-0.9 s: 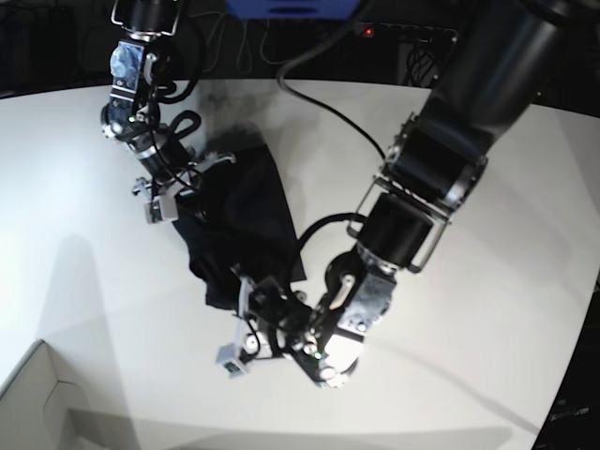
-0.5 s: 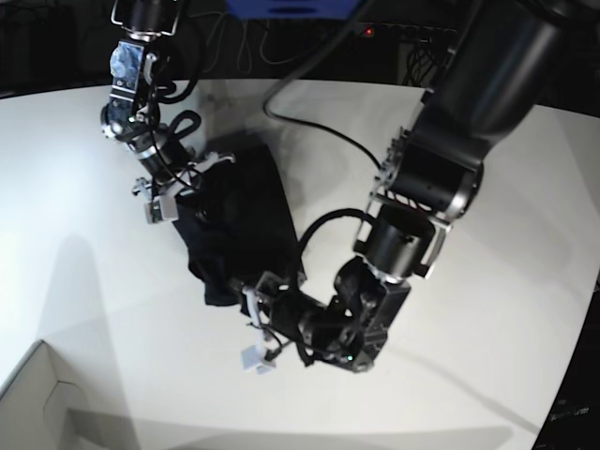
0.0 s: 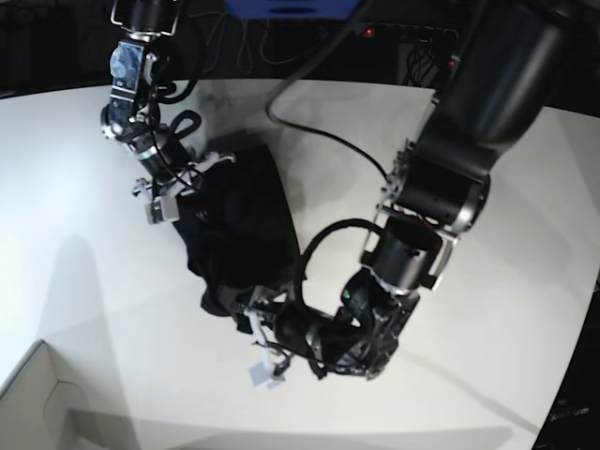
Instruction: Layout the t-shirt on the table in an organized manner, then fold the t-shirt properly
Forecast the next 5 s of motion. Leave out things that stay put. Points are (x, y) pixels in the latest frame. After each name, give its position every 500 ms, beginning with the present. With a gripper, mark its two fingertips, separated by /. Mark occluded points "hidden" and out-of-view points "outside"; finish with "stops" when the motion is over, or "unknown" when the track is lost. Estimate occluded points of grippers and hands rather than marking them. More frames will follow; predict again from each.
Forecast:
robot's left gripper: (241, 301)/(222, 294) (251, 319)/(212, 314) (289, 307)/(251, 307) (431, 262)/(401, 271) (452, 218)/(422, 224) (470, 211)/(439, 215) (474, 211)/(442, 215) (476, 210)/(444, 214) (474, 204)/(444, 209) (514, 185)/(486, 196) (562, 137)/(537, 153)
robot's right gripper: (209, 211)/(208, 211) (210, 214)/(208, 215) (209, 217)/(207, 218) (191, 248)/(189, 249) (235, 276)/(233, 277) (308, 290)/(307, 291) (231, 315)/(230, 315) (221, 286)/(220, 286) (216, 351)/(215, 351) (107, 235)/(106, 235) (164, 186)/(163, 187)

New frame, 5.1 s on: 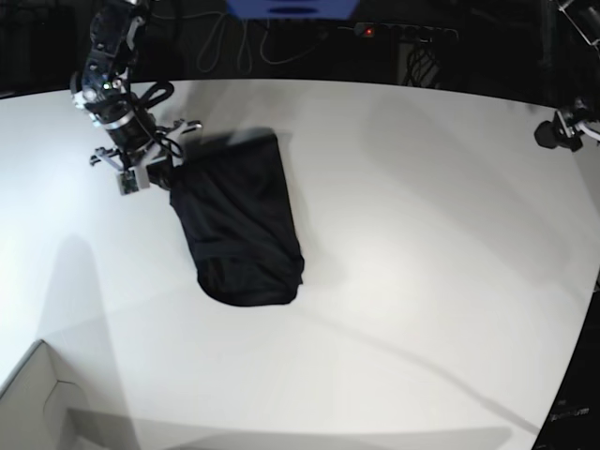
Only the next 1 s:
robot's left gripper: (568, 126)/(540, 140) (581, 81)/(552, 96) (560, 40)/(530, 53)
robot's right gripper: (168, 185)/(166, 185) (189, 149)/(188, 149) (96, 126)/(95, 126)

